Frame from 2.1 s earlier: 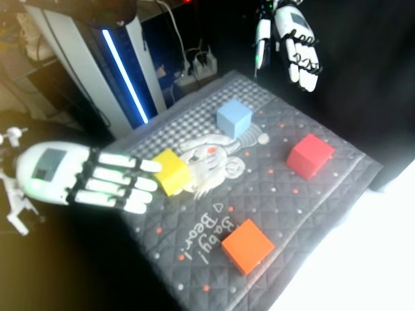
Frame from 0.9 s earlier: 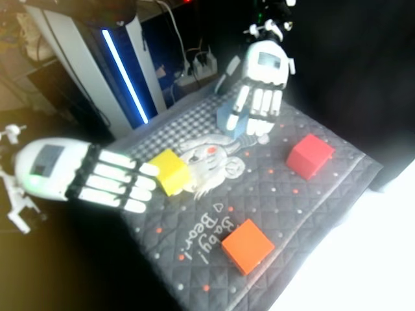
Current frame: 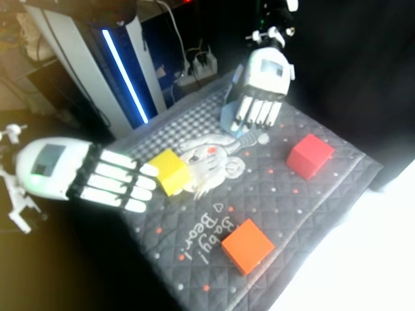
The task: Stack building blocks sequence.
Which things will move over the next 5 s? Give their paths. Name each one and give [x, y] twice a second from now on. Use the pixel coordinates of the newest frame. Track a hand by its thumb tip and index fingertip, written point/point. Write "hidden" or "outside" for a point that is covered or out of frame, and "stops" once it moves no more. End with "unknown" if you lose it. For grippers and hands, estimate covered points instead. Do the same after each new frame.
light blue cube: [237, 119] [271, 102] [308, 109] [317, 123] [316, 132] [317, 137] [317, 139] stops
left robot hand: [113, 170]/[159, 172] [113, 170]/[159, 173] [114, 172]/[159, 175] [114, 172]/[160, 175] [115, 172]/[160, 175] [115, 172]/[161, 176] [115, 172]/[161, 176] [116, 172]/[161, 175] [119, 165]/[163, 162] [125, 160]/[170, 151] [140, 157]/[189, 143]
right robot hand: [226, 103]/[233, 130] [253, 86]/[274, 109] [286, 97]/[318, 118] [294, 111]/[329, 132] [293, 120]/[328, 143] [294, 124]/[329, 150] [295, 126]/[330, 154] [295, 124]/[333, 153] [276, 104]/[326, 119] [257, 86]/[315, 91] [242, 73]/[294, 78]

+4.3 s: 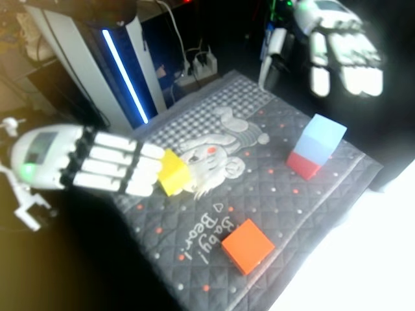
yellow cube: [169, 172] [169, 172] [169, 172] [169, 172] [171, 172] [199, 189] [232, 213] [255, 230] [255, 236] [253, 240] [254, 241]
left robot hand: [121, 161]/[165, 154] [136, 158]/[183, 145] [150, 155]/[202, 137] [152, 167]/[202, 165] [155, 167]/[197, 170] [178, 179]/[230, 184] [209, 201]/[269, 208] [231, 218]/[292, 232] [231, 225]/[288, 246] [229, 228]/[288, 250] [230, 228]/[303, 251]
right robot hand: [262, 89]/[321, 95] [247, 77]/[300, 82] [231, 65]/[279, 68] [235, 68]/[283, 72] [238, 71]/[285, 76] [237, 73]/[283, 80] [237, 74]/[281, 83] [235, 75]/[279, 88] stops

